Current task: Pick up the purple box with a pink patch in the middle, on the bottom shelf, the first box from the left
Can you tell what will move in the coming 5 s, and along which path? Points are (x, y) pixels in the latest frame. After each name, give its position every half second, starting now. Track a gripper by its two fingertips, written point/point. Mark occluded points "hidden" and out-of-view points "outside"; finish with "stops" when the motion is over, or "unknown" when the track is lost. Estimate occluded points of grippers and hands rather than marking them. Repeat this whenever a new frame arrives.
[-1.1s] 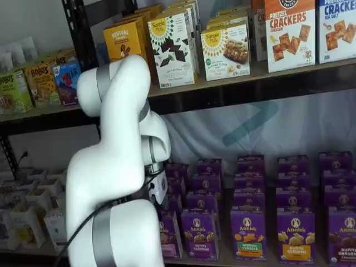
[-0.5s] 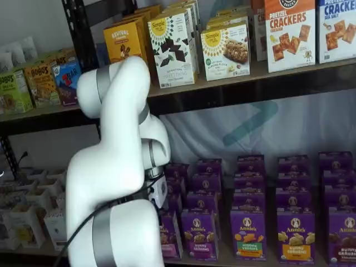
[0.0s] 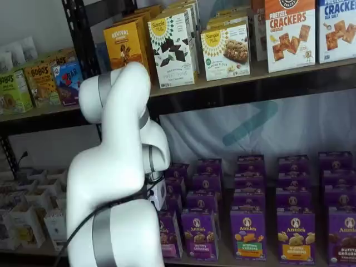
gripper: (158, 224)/(164, 208) (159, 221)/(165, 205) (162, 224)/(168, 208) (164, 227)/(170, 212) (164, 229)/(170, 214) (163, 230)/(169, 215) (163, 229)/(167, 217) (163, 229)/(166, 219) (163, 228)/(166, 221) stops

